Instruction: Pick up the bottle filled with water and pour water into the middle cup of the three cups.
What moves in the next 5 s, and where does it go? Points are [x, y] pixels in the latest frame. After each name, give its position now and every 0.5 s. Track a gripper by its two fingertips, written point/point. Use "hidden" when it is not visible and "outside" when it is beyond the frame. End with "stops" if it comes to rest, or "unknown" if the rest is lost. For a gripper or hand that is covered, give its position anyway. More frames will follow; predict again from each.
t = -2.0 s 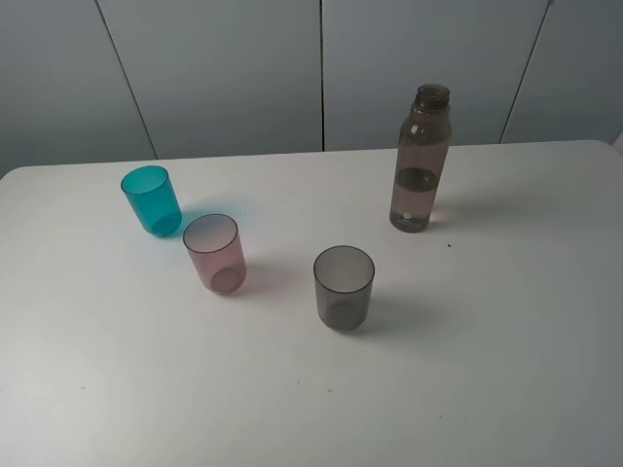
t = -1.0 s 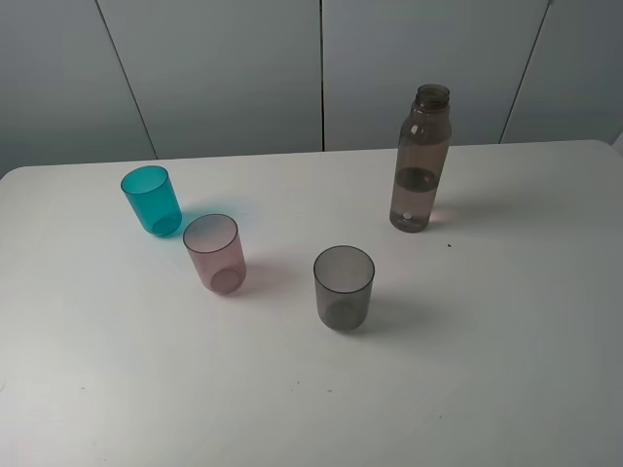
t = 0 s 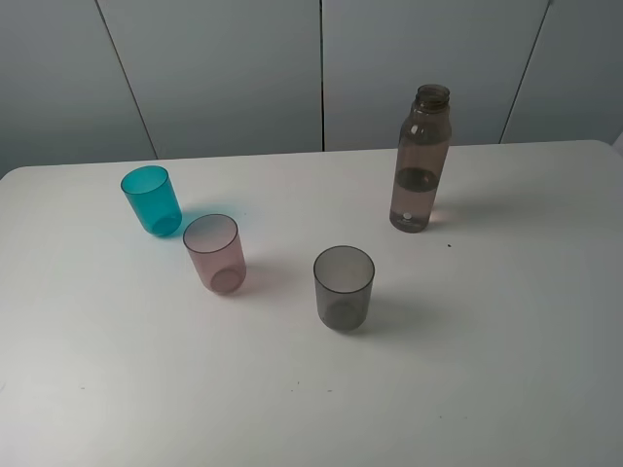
black robot gripper: outside outside [477, 139]/[479, 129] [454, 192]/[458, 184] [426, 199]/[433, 192] [408, 198]/[423, 187] [394, 194]/[418, 179] [386, 182]/[417, 169] [380, 174]/[415, 160] [375, 167]/[413, 154] [374, 170]/[412, 156]

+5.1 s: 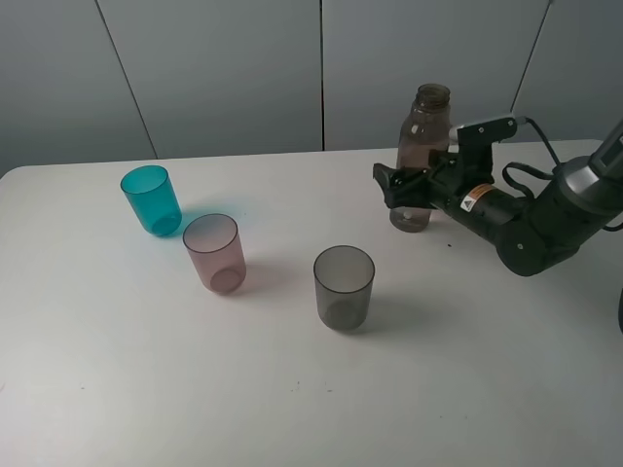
brown translucent bottle: [421, 161] [420, 160] [413, 152] [403, 143] [318, 104] [285, 129] [263, 139] [263, 141] [265, 143] stops
black robot gripper: [374, 170]/[412, 157] [374, 165]/[412, 153] [371, 159]/[406, 147] [365, 152]/[398, 141] [284, 121]/[317, 102] [259, 151]/[285, 118] [250, 166]/[257, 120] [261, 168]/[252, 121] [270, 167]/[247, 125] [273, 166]/[246, 126] [277, 164]/[245, 128]

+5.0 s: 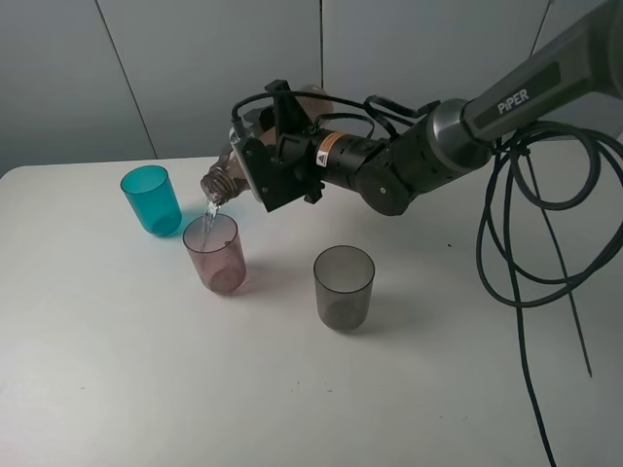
brown translucent bottle: [268, 144] [269, 142] [268, 138] [266, 134] [262, 134] [257, 134] [255, 141] [253, 149] [305, 101] [352, 116] [340, 139]
black robot gripper: [277, 164]/[245, 128] [280, 162]/[245, 128] [281, 156]/[243, 125] [280, 150]/[239, 121] [276, 149]/[233, 121] [273, 148]/[226, 121] [263, 160]/[233, 124] [253, 174]/[241, 127] [275, 122]/[307, 92] [319, 129]/[353, 111] [306, 152]/[341, 133]

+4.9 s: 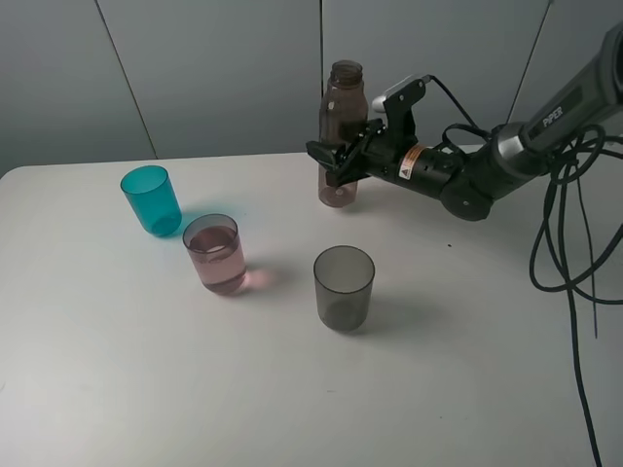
brown translucent bottle: [342, 135] [335, 151] stops
black robot gripper: [307, 147]/[343, 128] [302, 167]/[336, 143] [299, 174]/[335, 144] [300, 180]/[341, 145] [328, 175]/[368, 143] [391, 130]/[415, 113] [493, 149]/[513, 134] outside outside outside outside

